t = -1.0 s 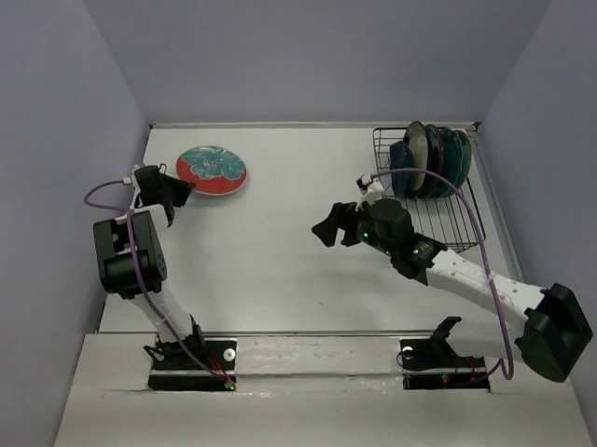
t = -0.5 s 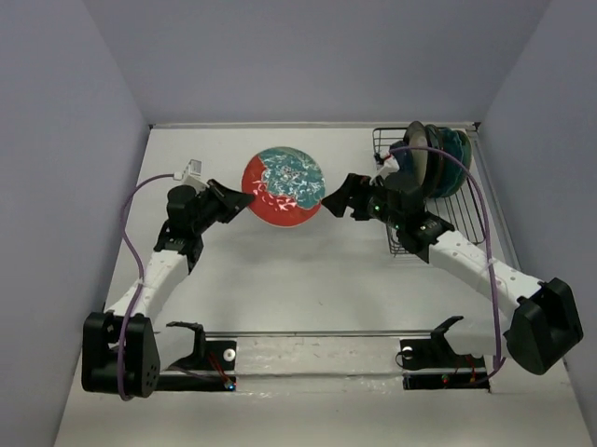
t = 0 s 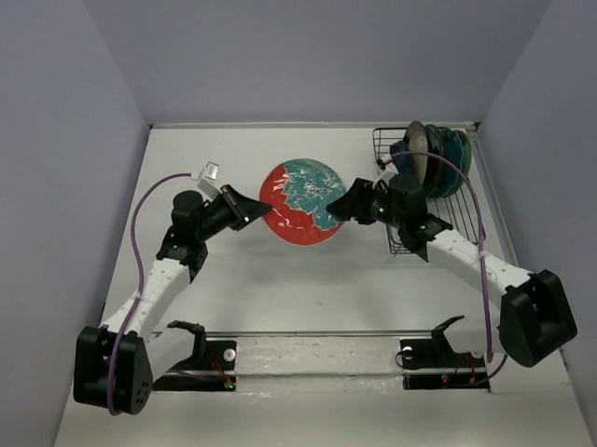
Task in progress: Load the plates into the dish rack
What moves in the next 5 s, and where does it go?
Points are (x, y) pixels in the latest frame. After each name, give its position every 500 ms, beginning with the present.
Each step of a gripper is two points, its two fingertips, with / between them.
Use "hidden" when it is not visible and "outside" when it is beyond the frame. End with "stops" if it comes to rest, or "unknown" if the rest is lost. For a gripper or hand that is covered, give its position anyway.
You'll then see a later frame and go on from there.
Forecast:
red and teal floral plate: (303, 202) (307, 205) (369, 157) (392, 152) (395, 151) hidden hidden (395, 165) stops
robot's left gripper: (269, 204)/(269, 204) (267, 206)/(279, 201) (235, 192)/(260, 197) (239, 200)/(264, 207) (249, 210)/(274, 219) (250, 213)/(276, 223) (252, 215)/(278, 225) (252, 215)/(278, 225) (250, 214)/(277, 223) (246, 213)/(274, 220) (233, 202)/(262, 209)
robot's right gripper: (327, 207)/(341, 209) (333, 209)/(333, 209) (388, 167)/(388, 167) (415, 146)/(416, 146) (411, 139)/(412, 138) (397, 133)/(398, 132) (399, 135)/(400, 135) (402, 161)/(403, 161) (407, 163)/(412, 164) (400, 146)/(427, 152) (394, 171)/(423, 170)

